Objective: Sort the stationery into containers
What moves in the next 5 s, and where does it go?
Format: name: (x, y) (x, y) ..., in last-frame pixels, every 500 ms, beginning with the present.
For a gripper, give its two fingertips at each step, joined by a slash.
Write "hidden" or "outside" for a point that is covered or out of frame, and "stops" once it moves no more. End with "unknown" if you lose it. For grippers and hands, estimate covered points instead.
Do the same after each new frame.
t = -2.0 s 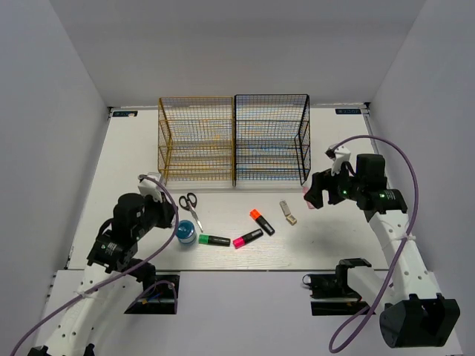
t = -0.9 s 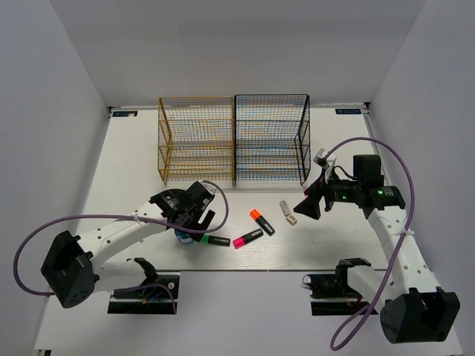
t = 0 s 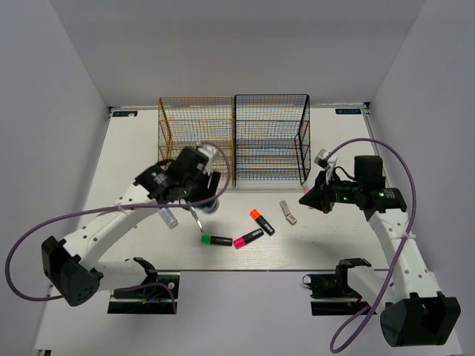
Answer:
blue round jar: (209, 203) (205, 121) (205, 87) (200, 81) (197, 87) (198, 106) (203, 110) (200, 110) (198, 110) (192, 133) (191, 136)
robot's left gripper: (195, 194)/(213, 200) (193, 123)/(207, 117) (193, 89)/(203, 80) (191, 84)/(196, 74) (190, 90)/(193, 81) (190, 107)/(197, 98) (193, 110)/(203, 103) (191, 109)/(201, 102) (189, 110)/(201, 102) (191, 108)/(200, 102) (184, 161)/(206, 161)

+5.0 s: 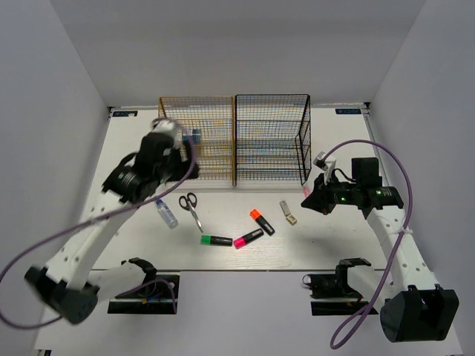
clear bottle with blue cap: (165, 212) (165, 212) hidden (165, 212) hidden (168, 208) (192, 147) hidden hidden (210, 152) (210, 154)
robot's left gripper: (175, 169)/(198, 167) (159, 219)/(173, 213) (161, 228)/(173, 221) (160, 226)/(175, 218) (161, 225)/(175, 222) (167, 226)/(176, 224) (187, 165)/(197, 166) (191, 134)/(197, 142) (190, 121)/(195, 130) (185, 117)/(196, 134) (190, 138)/(190, 138)

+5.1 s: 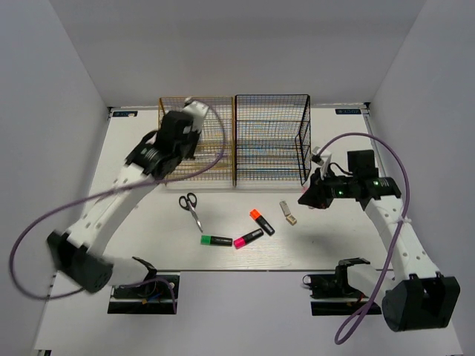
black-handled scissors: (191, 209) (191, 209) (191, 209) (191, 209) (191, 209) (191, 209) (190, 213) (184, 224) (192, 205) (209, 148) (205, 135)
robot's left gripper: (188, 143)/(188, 143) (167, 229)/(177, 225) (174, 216)/(179, 212) (175, 210)/(181, 203) (175, 208)/(182, 201) (176, 208)/(183, 201) (173, 214)/(180, 208) (171, 219)/(171, 219) (175, 198)/(175, 198) (200, 135)/(200, 135) (193, 118)/(193, 118)
robot's right gripper: (298, 200)/(299, 199) (286, 192)/(290, 188) (287, 193)/(291, 189) (287, 194)/(291, 189) (288, 193)/(292, 189) (290, 191)/(294, 187) stops

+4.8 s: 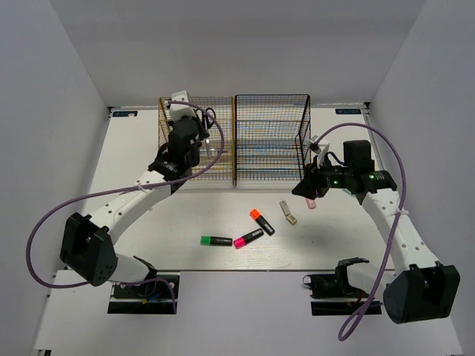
black-handled scissors: (207, 132) (203, 139) (199, 150) stops
robot's left gripper: (195, 117)/(195, 117) (191, 125)/(191, 125) (189, 137)/(189, 137) (183, 144)/(191, 143) (176, 140)/(191, 137) (167, 143)/(186, 137) (191, 152)/(194, 151) (194, 147)/(201, 144) (194, 144)/(203, 142) stops

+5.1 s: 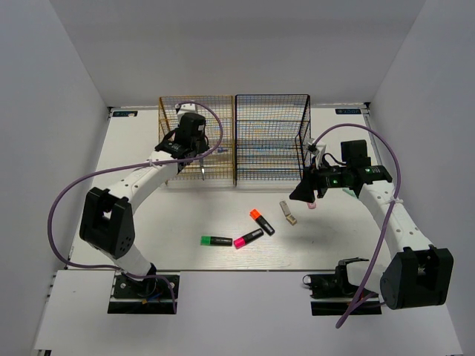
black-handled scissors: (200, 154) (201, 154) (201, 150) (201, 144) (202, 141) (198, 154) (194, 156) (194, 146) (194, 154) (197, 159) (201, 161)
robot's left gripper: (197, 143)/(202, 142) (197, 143)/(202, 142) (197, 142)/(202, 141) (196, 132)/(201, 131) (197, 129)/(202, 128) (192, 145)/(197, 144) (188, 147)/(193, 146) (189, 133)/(194, 132) (190, 145)/(194, 144) (182, 148)/(199, 143) (195, 148)/(200, 148)

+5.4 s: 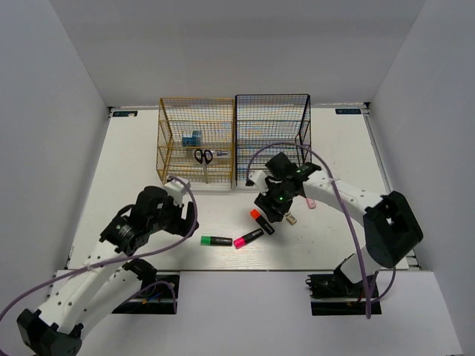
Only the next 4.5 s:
orange-capped highlighter: (262, 222) (260, 221) (259, 221) (260, 221) (263, 225) hidden hidden hidden hidden (272, 141)
robot's left gripper: (179, 216)/(198, 224) (181, 216)/(200, 225) (182, 217)/(200, 226) (182, 217)/(200, 226) (182, 217)/(200, 227) (183, 217)/(200, 226) (183, 217)/(201, 226) (183, 218)/(201, 227) (183, 218)/(201, 227) (194, 224)/(194, 224)
robot's right gripper: (270, 220)/(276, 210) (260, 224)/(267, 212) (254, 221)/(261, 211) (255, 219)/(259, 214) (259, 227)/(261, 222) (253, 147)/(256, 139) (263, 99)/(264, 92) (267, 103)/(268, 96) (271, 108)/(272, 97) (266, 140)/(269, 129)

